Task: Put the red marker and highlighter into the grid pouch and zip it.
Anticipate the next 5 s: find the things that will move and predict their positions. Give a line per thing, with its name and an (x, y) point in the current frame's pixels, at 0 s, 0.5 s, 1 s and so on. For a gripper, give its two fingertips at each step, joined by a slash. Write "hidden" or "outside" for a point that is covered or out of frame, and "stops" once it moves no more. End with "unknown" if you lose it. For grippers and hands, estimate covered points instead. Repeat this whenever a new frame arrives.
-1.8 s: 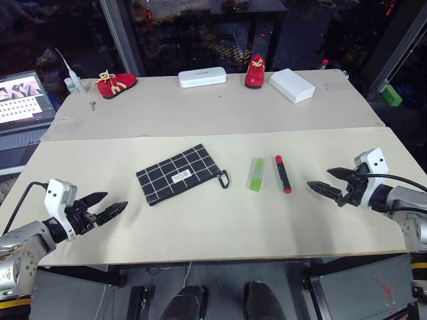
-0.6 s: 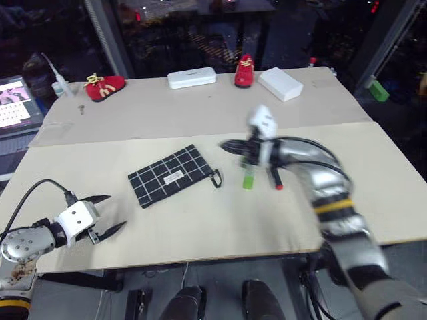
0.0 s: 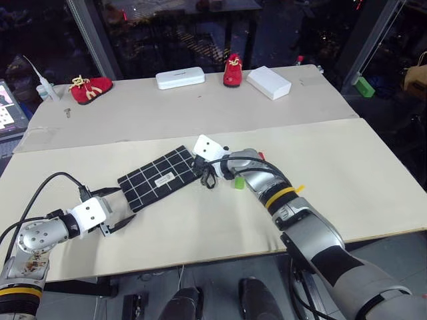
black grid pouch: (161, 179) (164, 180) (166, 180) (166, 179) (165, 178) (163, 167) (165, 162) (168, 163) (172, 168) (170, 168) (171, 164)
left gripper: (123, 188)/(137, 214) (124, 186)/(136, 212) (132, 180)/(145, 205) (155, 189)/(161, 195) (153, 192)/(158, 195) (154, 178)/(158, 181) (157, 173)/(160, 176) (159, 176)/(163, 179) (161, 176)/(164, 179) (156, 169)/(159, 172) (160, 169)/(163, 172)
right gripper: (191, 165)/(191, 169) (191, 169)/(191, 174) (192, 171)/(192, 175) (192, 171)/(192, 175) (196, 170)/(195, 175) (217, 160)/(209, 168) (218, 155)/(206, 164) (207, 153)/(201, 159) (194, 172)/(192, 175) (175, 180)/(173, 183) (177, 171)/(175, 174)

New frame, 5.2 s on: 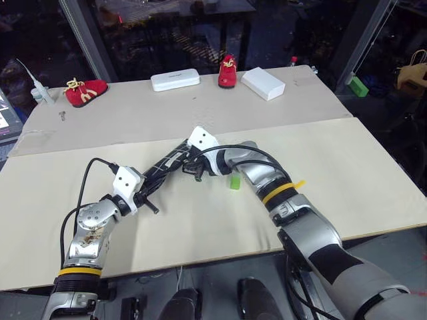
black grid pouch: (172, 162) (175, 163) (175, 163) (176, 165) (178, 165) (178, 164) stops
red and black marker: hidden (262, 171) (267, 171) (268, 172) (266, 173) (254, 137) (232, 158) (225, 156) (203, 161) (189, 167) hidden
green highlighter: (236, 173) hidden (242, 173) (244, 173) (245, 174) (244, 175) (244, 175) (243, 174) (239, 173) stops
right gripper: (184, 167)/(182, 169) (165, 179)/(163, 181) (221, 169)/(216, 181) (272, 161)/(260, 167) (267, 170)/(261, 174) (256, 137)/(252, 142) (234, 154)/(232, 161) (225, 151)/(223, 159) (198, 156)/(199, 164) (194, 152)/(196, 164) (220, 147)/(217, 162)

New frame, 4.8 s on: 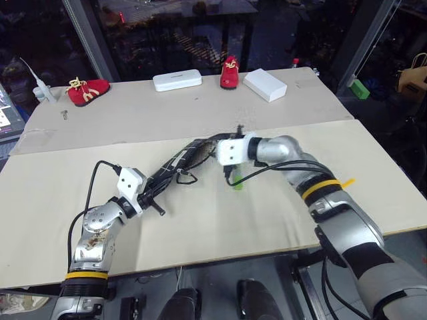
green highlighter: (238, 174) (238, 174) (239, 174) (243, 164) (234, 155) (217, 154) (203, 165) (195, 166) (199, 162) (203, 160) (203, 161)
right gripper: (208, 138)/(210, 154) (237, 161)/(227, 173) (243, 167)/(230, 175) (245, 159)/(236, 166) (236, 151)/(233, 160) (220, 146)/(220, 160) (202, 157)/(204, 171) (194, 155)/(197, 172) (216, 149)/(213, 171) (216, 161)/(204, 180) (199, 173)/(190, 181)

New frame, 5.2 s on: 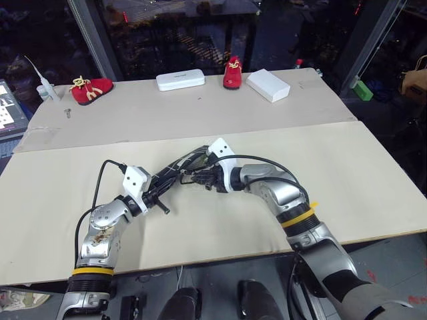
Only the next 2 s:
black grid pouch: (186, 165) (189, 165) (190, 165) (208, 176) (230, 191)
left gripper: (174, 175)/(177, 178) (175, 176)/(179, 179) (176, 176)/(179, 179) (191, 182)/(193, 186) (210, 190)/(209, 195)
right gripper: (193, 175)/(190, 178) (221, 166)/(218, 169) (240, 168)/(235, 174) (265, 170)/(256, 182) (289, 176)/(280, 190)

